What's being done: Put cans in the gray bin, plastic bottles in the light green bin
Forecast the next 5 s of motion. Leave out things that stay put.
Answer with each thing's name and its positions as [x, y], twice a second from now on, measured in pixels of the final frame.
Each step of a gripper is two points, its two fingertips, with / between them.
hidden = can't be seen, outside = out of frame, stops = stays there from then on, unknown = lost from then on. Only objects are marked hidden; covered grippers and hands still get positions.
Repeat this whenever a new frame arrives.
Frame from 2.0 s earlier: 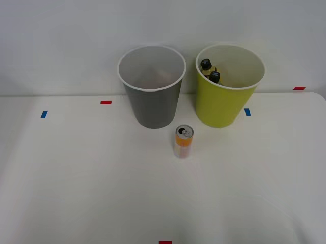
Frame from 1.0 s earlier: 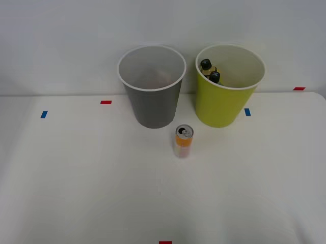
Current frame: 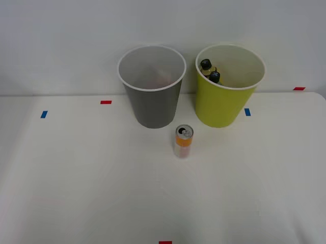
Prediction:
gripper with blue fingers: outside outside outside outside outside [274, 243]/[311, 233] [240, 225]/[276, 209] [202, 199]/[237, 181] [191, 185]/[225, 169] [180, 168]/[213, 154] [169, 148]/[201, 137]

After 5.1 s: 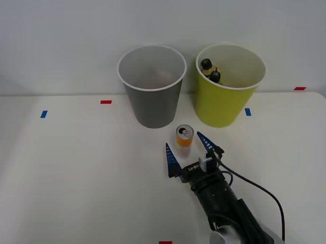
orange and white drink can: [183, 141] [183, 141] [183, 141] [183, 141] [183, 141] [183, 141] [185, 141] [186, 142] [187, 143] [186, 129] [183, 98]
gripper with blue fingers: [167, 143]/[198, 132] [165, 138]/[196, 127] [165, 136]/[196, 126] [164, 136]/[195, 126] [164, 136]/[195, 126] [165, 136]/[196, 126] [170, 136]/[196, 129] [174, 137]/[196, 132] [177, 138]/[196, 134] [177, 123]/[195, 121] [173, 90]/[193, 91]

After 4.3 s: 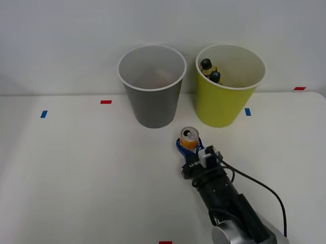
orange and white drink can: [188, 144] [184, 113] [181, 82] [176, 55] [168, 46] [160, 37] [160, 34] [156, 42] [152, 99] hidden hidden
gripper with blue fingers: [179, 139]/[196, 135] [175, 106]/[194, 105] [170, 73]/[191, 75] [165, 45]/[188, 49] [157, 37]/[179, 39] [149, 29]/[171, 29] [149, 25]/[171, 25] [141, 25]/[170, 24] [132, 26]/[172, 20] [132, 26]/[172, 20] [133, 21]/[172, 16]

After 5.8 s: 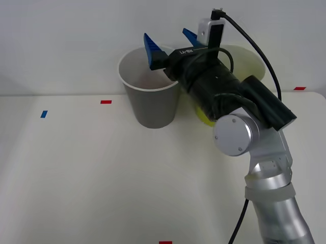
gripper with blue fingers: [145, 34]/[184, 29] [189, 94]/[228, 90] [231, 152]/[271, 149] [253, 183]/[294, 183] [262, 201]/[305, 203] [263, 221]/[306, 220] [268, 238]/[311, 237] outside outside outside outside

